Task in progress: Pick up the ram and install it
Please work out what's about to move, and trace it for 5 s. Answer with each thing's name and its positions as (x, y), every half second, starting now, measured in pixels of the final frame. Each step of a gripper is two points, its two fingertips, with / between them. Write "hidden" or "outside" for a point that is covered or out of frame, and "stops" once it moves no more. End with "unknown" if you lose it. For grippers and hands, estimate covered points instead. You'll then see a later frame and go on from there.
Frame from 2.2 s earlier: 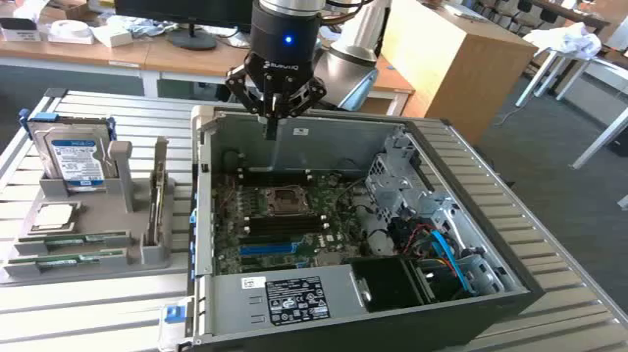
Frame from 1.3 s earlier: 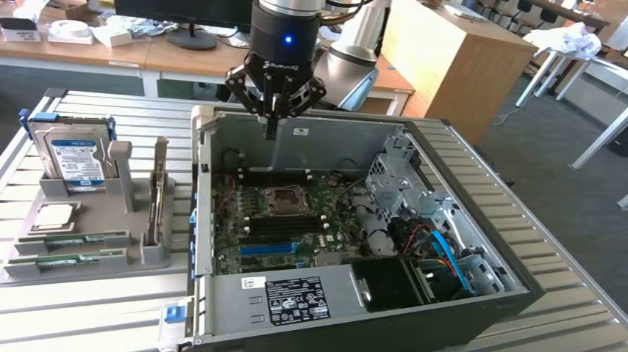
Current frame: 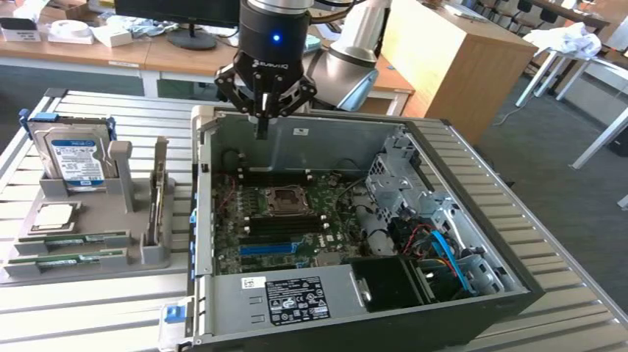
gripper: (260, 136)/(260, 136) (256, 136)/(255, 136) (251, 136)/(251, 136) (246, 136)/(246, 136) (242, 136)/(242, 136) (239, 135)/(239, 135) (235, 135)/(235, 135) (230, 135)/(230, 135) (226, 135)/(226, 135) (222, 135)/(222, 135) (219, 135)/(218, 135)

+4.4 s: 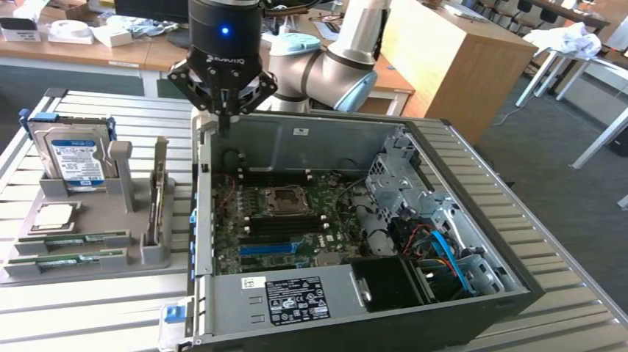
gripper: (223, 135)/(223, 135) (219, 135)/(219, 135) (215, 135)/(215, 135) (209, 134)/(209, 134) (202, 134)/(201, 134) (194, 134)/(194, 134) (186, 133)/(186, 133) (177, 133)/(177, 133) (168, 133)/(168, 133) (158, 132)/(158, 132) (147, 132)/(147, 132)

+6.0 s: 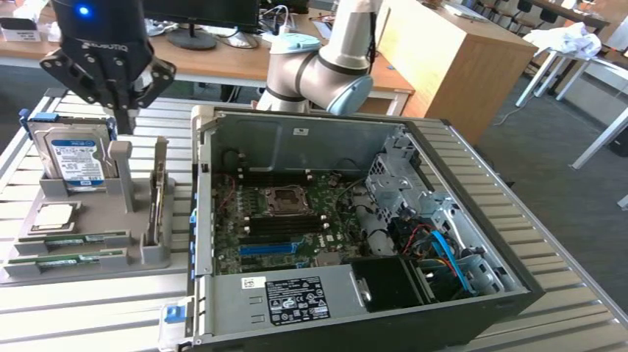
gripper: (128, 131)/(127, 131) (119, 131)/(119, 131) (110, 131)/(110, 130) (102, 130)/(102, 130) (94, 130)/(93, 130) (85, 130)/(85, 130) (77, 129)/(76, 129) (73, 129)/(73, 129) (73, 129)/(73, 129) (72, 131)/(72, 131) (70, 135)/(69, 135)

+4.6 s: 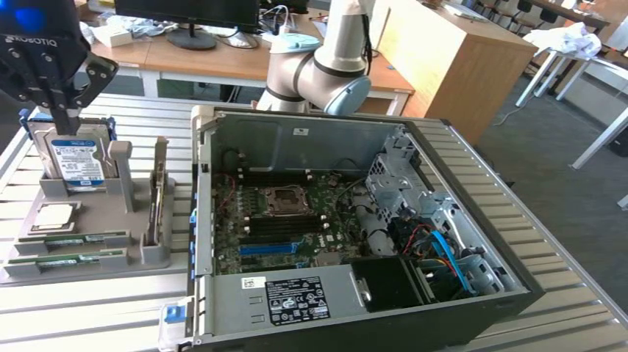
gripper: (71, 132)/(71, 132) (69, 136)/(69, 136) (67, 140)/(67, 140) (65, 144)/(64, 144) stops

